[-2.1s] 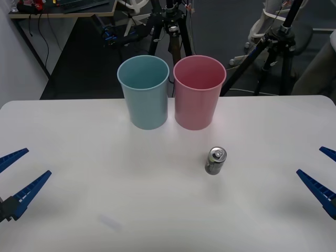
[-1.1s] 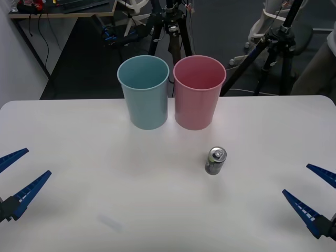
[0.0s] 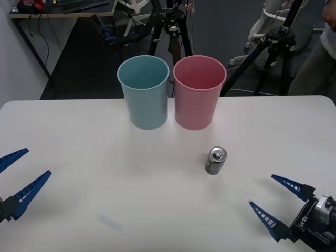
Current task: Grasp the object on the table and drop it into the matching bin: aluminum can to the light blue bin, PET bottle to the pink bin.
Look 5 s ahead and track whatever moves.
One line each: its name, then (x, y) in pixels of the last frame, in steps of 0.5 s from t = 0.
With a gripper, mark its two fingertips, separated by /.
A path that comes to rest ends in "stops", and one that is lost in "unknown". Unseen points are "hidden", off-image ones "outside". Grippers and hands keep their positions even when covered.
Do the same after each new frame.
silver aluminum can: (216, 161) (216, 161) (216, 161) (216, 161) (216, 161) (216, 161) (216, 161) (216, 160) (215, 160) (214, 156) (217, 145)
robot's right gripper: (253, 203)/(273, 179) (236, 186)/(257, 164) (222, 176)/(242, 156) (210, 173)/(231, 153) (204, 167)/(225, 148) (199, 163)/(220, 144) (198, 163)/(219, 145) (198, 162)/(215, 147) (206, 155)/(208, 154) (206, 152)/(207, 151) (209, 141)/(210, 140)

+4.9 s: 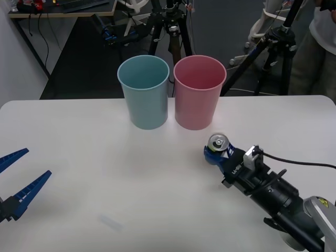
silver aluminum can: (216, 149) (219, 134) (213, 104) (199, 74) (179, 54) (161, 41) (152, 42) (147, 62) (145, 87) hidden hidden
robot's right gripper: (208, 144)/(209, 142) (209, 129)/(211, 127) (204, 96)/(206, 95) (191, 65)/(193, 64) (170, 44)/(173, 43) (152, 33)/(154, 32) (145, 35)/(147, 35) (136, 39)/(148, 35) (124, 41)/(156, 32) (125, 40)/(157, 31) (138, 53)/(170, 41)

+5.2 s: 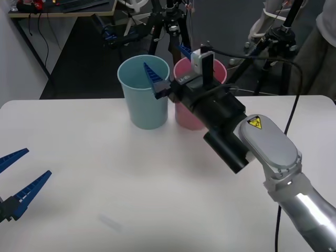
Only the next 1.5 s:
robot's right gripper: (148, 66)/(180, 51) (193, 105)/(220, 85) (248, 140)/(273, 118) (290, 166)/(314, 141)

